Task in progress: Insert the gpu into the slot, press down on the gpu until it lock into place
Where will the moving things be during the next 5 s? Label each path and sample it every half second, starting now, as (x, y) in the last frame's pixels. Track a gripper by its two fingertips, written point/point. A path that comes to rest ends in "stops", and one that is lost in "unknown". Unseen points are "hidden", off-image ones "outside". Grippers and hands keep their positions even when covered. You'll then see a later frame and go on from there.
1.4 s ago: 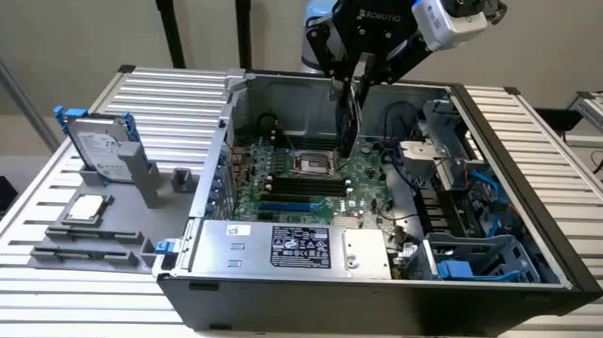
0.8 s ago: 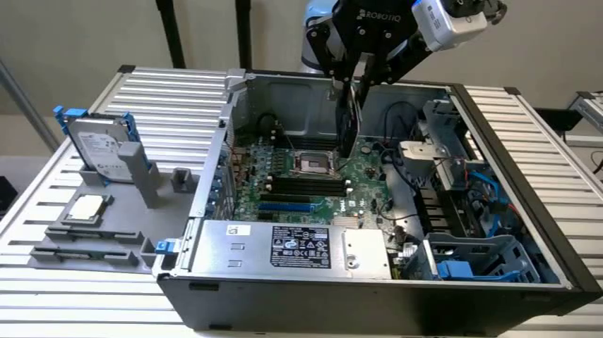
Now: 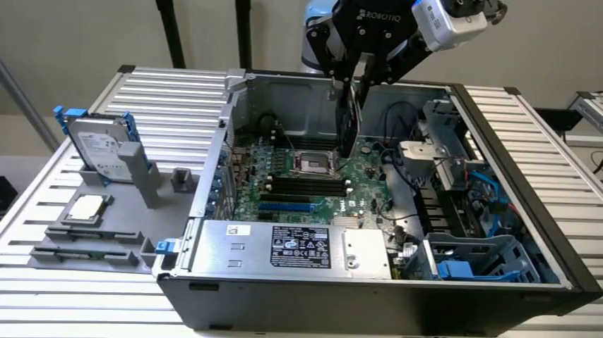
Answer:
graphics card: (346, 120) (345, 120) (344, 119) (343, 119) (342, 118) (341, 118) (340, 118) (338, 118) (336, 119) stops
gripper: (354, 103)/(341, 102) (353, 103)/(340, 102) (352, 104)/(340, 104) (351, 104)/(339, 105) (350, 105)/(338, 106) (349, 106)/(338, 108) (348, 107)/(337, 109) (347, 108)/(337, 111) (346, 109)/(337, 114) stops

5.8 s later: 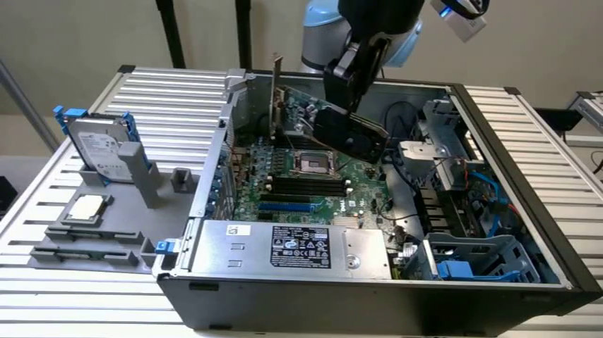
graphics card: (330, 124) (328, 125) (327, 127) (325, 128) (324, 130) (322, 132) (318, 137) (315, 141) (309, 147) (303, 152) (296, 158)
gripper: (343, 116)/(337, 122) (342, 118)/(338, 125) (340, 119)/(337, 126) (339, 118)/(337, 126) (337, 118)/(336, 126) (335, 121)/(334, 129) (332, 125)/(332, 133) (329, 130)/(329, 138) (325, 136)/(325, 144) (317, 141)/(317, 150) (309, 147)/(309, 156)

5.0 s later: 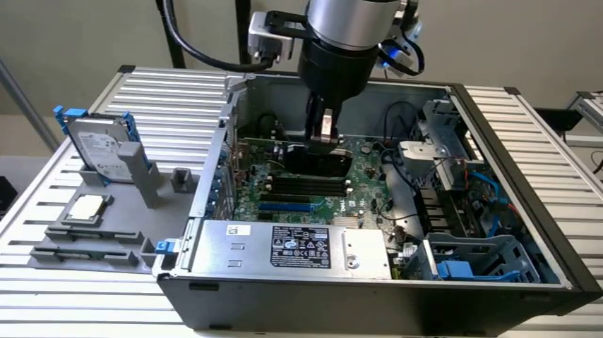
graphics card: (296, 158) (293, 162) (291, 166) (289, 171) (289, 174) (287, 177) (286, 181) (285, 184) stops
gripper: (309, 147)/(309, 156) (305, 152)/(306, 160) (304, 156)/(304, 165) (302, 160)/(303, 169) (301, 164)/(301, 173) (301, 168)/(301, 176) (299, 171)/(299, 180) (298, 175)/(298, 183) stops

